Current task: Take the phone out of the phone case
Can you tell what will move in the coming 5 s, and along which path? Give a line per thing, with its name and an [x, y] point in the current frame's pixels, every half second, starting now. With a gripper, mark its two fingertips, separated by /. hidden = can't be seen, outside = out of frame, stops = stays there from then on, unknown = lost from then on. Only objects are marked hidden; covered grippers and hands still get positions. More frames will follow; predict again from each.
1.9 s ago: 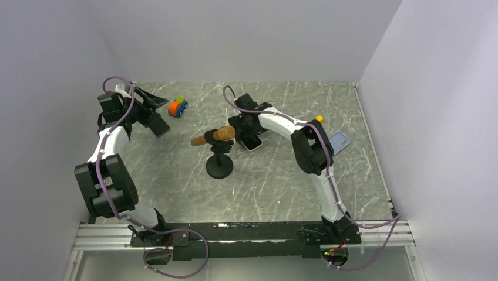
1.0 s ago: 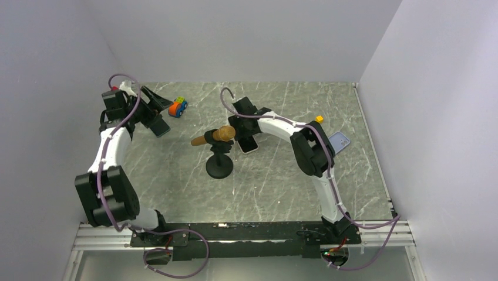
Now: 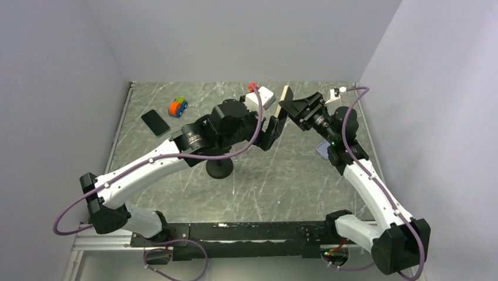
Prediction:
black phone with purple edge: [283, 108] [268, 105] [259, 104] [245, 114] [242, 119] [243, 117] [254, 111] [255, 114] [256, 116] [253, 120] [253, 121]
cream phone case: [282, 107] [267, 104] [258, 103] [245, 114] [242, 119] [243, 117] [254, 111] [255, 114] [256, 116] [253, 120] [253, 121]
robot's left gripper: [260, 119]/[278, 133] [254, 110]/[267, 118] [254, 112]/[255, 113] [233, 123]/[233, 124] [237, 123]/[237, 124] [235, 119]/[237, 124] [224, 124]/[226, 129] [232, 127]/[232, 130] [234, 131]/[234, 132] [236, 131]/[235, 134] [235, 130]/[234, 137]
robot's right gripper: [281, 103]/[286, 111] [264, 102]/[269, 112] [258, 99]/[269, 107] [263, 99]/[275, 96] [260, 115]/[260, 109] [245, 113]/[245, 112] [259, 107]/[258, 106] [260, 109]/[259, 109] [260, 111]/[260, 110] [256, 117]/[256, 116] [257, 116]/[257, 115]

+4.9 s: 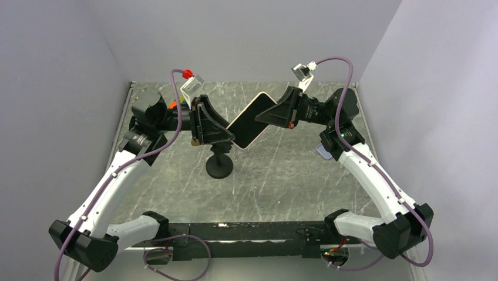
black phone with purple edge: [252, 121] [254, 120] [254, 117] [251, 113] [250, 108] [249, 103] [248, 96] [252, 95] [252, 93] [254, 80] [254, 85]
cream phone case: [252, 121] [254, 120] [254, 117] [251, 113] [250, 108] [249, 103] [248, 96] [252, 95] [252, 93] [254, 80] [254, 85]
robot's left gripper: [235, 130]/[235, 136] [235, 131]/[235, 133] [235, 131]/[235, 133] [237, 133]/[235, 136] [237, 136]/[235, 140] [240, 129]/[240, 134] [229, 115]/[232, 118] [236, 114]/[240, 118] [246, 112]/[249, 114] [242, 93]/[243, 93] [236, 87]/[245, 94]
robot's right gripper: [256, 116]/[256, 115] [259, 116]/[259, 115] [257, 113]/[256, 112] [249, 105]/[247, 105] [240, 103]/[238, 103] [241, 95]/[238, 96] [242, 82]/[240, 83] [244, 80]/[242, 80] [242, 81]/[240, 81] [244, 68]/[243, 68] [249, 63]/[247, 64]

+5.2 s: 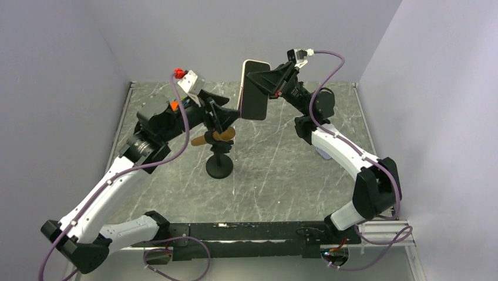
black phone with purple edge: [254, 90] [262, 91] [262, 92] [263, 91] [261, 89] [257, 91] [252, 88] [242, 77] [237, 75] [237, 75] [221, 79]
cream phone case: [254, 90] [262, 91] [262, 92] [263, 91] [261, 89] [257, 91] [252, 88] [242, 77] [237, 75] [236, 72] [243, 68]
robot's left gripper: [228, 99]/[241, 111] [242, 120]/[243, 128] [251, 125]/[251, 131] [251, 120]/[253, 125] [251, 110]/[256, 112] [252, 103]/[253, 104] [250, 101]/[251, 101] [240, 89]/[241, 89] [237, 88]/[237, 87] [236, 87]/[236, 86] [244, 104]/[244, 104]
robot's right gripper: [249, 73]/[247, 73] [257, 74]/[256, 74] [255, 75]/[254, 76] [255, 75]/[254, 75] [252, 74]/[251, 74] [248, 76]/[247, 76] [242, 87]/[240, 89] [250, 109]/[248, 102] [245, 106]/[244, 103] [239, 96]/[239, 95] [245, 70]/[245, 71]

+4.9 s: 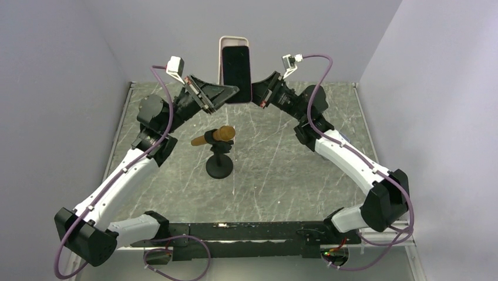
black phone with purple edge: [237, 75] [177, 92] hidden hidden [142, 136] stops
cream phone case: [234, 68] [269, 69] [289, 74] [291, 80] [290, 85] [289, 89] [299, 111] [319, 121] [330, 131] [332, 140] [330, 142]
robot's left gripper: [239, 89]/[239, 88] [205, 112]/[206, 112] [130, 125]/[131, 124] [137, 141]/[137, 140] [144, 137]/[144, 136] [140, 147]/[145, 132] [136, 132]/[146, 113] [153, 122]/[164, 105] stops
robot's right gripper: [236, 86]/[236, 86] [274, 65]/[275, 66] [288, 91]/[290, 91] [294, 97]/[295, 97] [290, 102]/[291, 103] [289, 106]/[290, 106] [297, 122]/[297, 123] [314, 127]/[314, 129] [331, 137]/[332, 138] [327, 145]/[328, 148] [327, 144]/[335, 161]

